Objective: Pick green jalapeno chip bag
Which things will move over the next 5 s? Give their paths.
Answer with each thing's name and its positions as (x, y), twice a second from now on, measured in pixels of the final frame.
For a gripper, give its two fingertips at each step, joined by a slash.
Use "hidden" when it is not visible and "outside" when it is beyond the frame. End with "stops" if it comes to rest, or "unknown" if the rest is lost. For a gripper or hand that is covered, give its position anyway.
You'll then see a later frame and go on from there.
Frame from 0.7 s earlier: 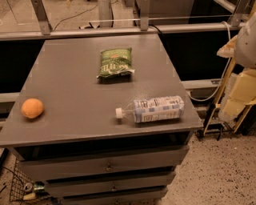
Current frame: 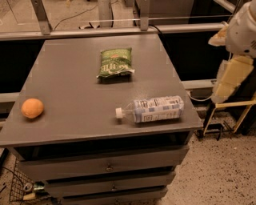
green jalapeno chip bag: (116, 63) (116, 63) (116, 63) (116, 63) (116, 63) (116, 63) (116, 63) (116, 63) (116, 63) (115, 61) (116, 56)
robot gripper: (216, 101)/(209, 42) (194, 84)/(193, 30) (171, 67)/(177, 18) (171, 66)/(177, 15) (159, 69)/(162, 22) (144, 73)/(146, 31) (134, 80)/(137, 40) (126, 85)/(130, 48) (126, 81)/(129, 53) (127, 72)/(129, 56) (128, 60)/(129, 55)

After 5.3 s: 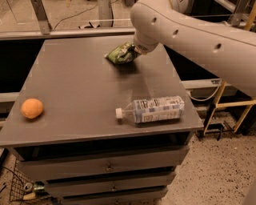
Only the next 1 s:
green jalapeno chip bag: (123, 53) (134, 46) (138, 32)
robot gripper: (136, 50)/(137, 47) (146, 39)/(147, 36) (151, 27)/(152, 24)

